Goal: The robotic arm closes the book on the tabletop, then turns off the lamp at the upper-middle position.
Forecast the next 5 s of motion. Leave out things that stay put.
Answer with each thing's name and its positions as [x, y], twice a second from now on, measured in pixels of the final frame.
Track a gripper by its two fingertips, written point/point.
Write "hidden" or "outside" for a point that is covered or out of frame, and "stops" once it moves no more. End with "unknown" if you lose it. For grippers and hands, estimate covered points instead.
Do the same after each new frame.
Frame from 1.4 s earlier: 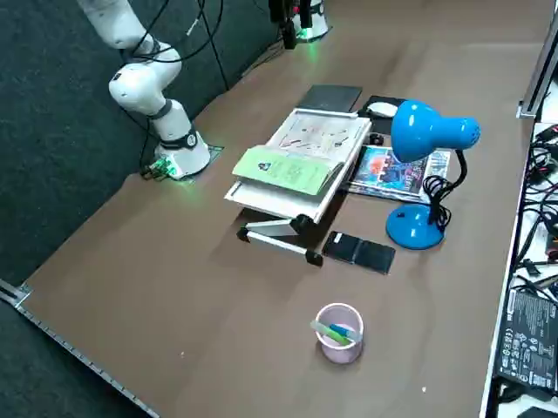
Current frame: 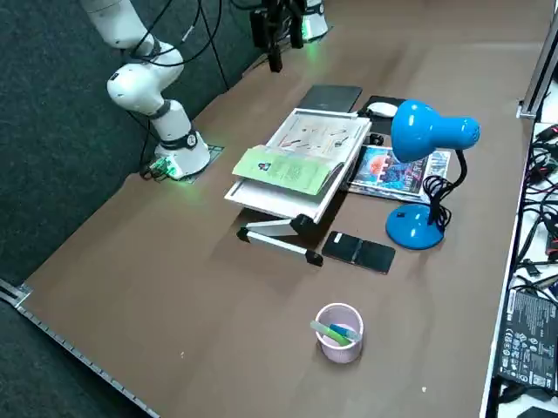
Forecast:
colorful paperback book: [301, 154] [301, 154] [301, 154] [301, 154] [301, 154] [301, 154] [301, 153] [303, 148] [305, 143] [305, 140] [305, 138]
gripper: [277, 69]/[298, 47] [260, 98]/[281, 68] [247, 158]/[264, 120] [250, 181]/[262, 146] [261, 181]/[269, 153] [266, 189]/[273, 163] [269, 192]/[275, 168] [278, 180]/[282, 158] [284, 159]/[286, 148] [292, 139]/[293, 136] [297, 129]/[298, 126]

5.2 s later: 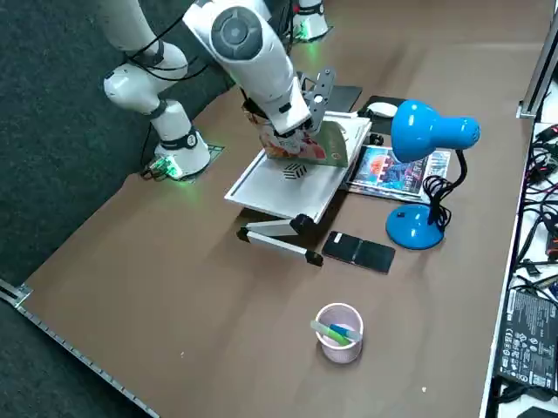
colorful paperback book: [305, 137] [307, 134] [309, 131] [311, 129] [311, 127] [313, 129] [314, 129] [315, 130] [316, 132] stops
gripper: [300, 123]/[301, 120] [305, 118]/[307, 115] [310, 109]/[312, 106] [307, 104]/[309, 102] [305, 103]/[307, 101] [309, 109]/[312, 106] [314, 113]/[321, 105] [315, 119]/[325, 108] [320, 117]/[325, 111] [327, 116]/[332, 110] [333, 114]/[341, 104]

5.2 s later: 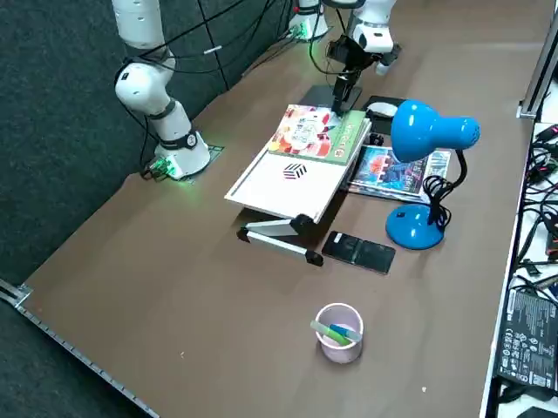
gripper: [336, 109]/[345, 99] [342, 97]/[351, 86] [340, 104]/[346, 95] [349, 106]/[354, 99] [371, 130]/[373, 126] [379, 156]/[379, 155] [381, 174]/[382, 173] [389, 185]/[389, 184] [393, 193]/[393, 193] [393, 203]/[393, 203] [393, 208]/[394, 207]

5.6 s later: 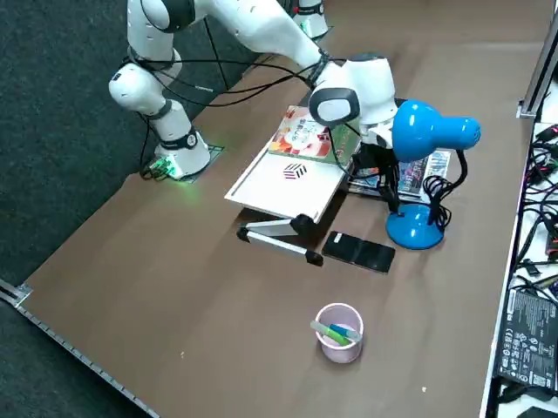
gripper: [395, 207]/[395, 207] [395, 208]/[395, 208] [395, 209]/[395, 208] [396, 209]/[396, 208] [396, 210]/[396, 210] [395, 211]/[396, 211] [396, 209]/[397, 209] [399, 200]/[399, 199] [404, 189]/[404, 189] [404, 180]/[404, 180] [403, 163]/[403, 163]

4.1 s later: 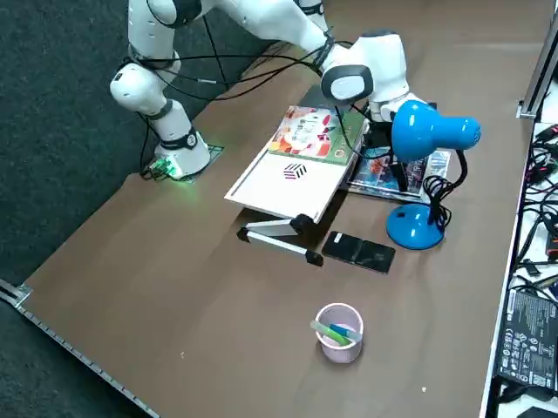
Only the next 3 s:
gripper: [404, 188]/[404, 187] [404, 179]/[404, 178] [402, 160]/[402, 159] [391, 140]/[392, 140] [371, 121]/[371, 120] [347, 93]/[348, 93] [320, 76]/[332, 63]

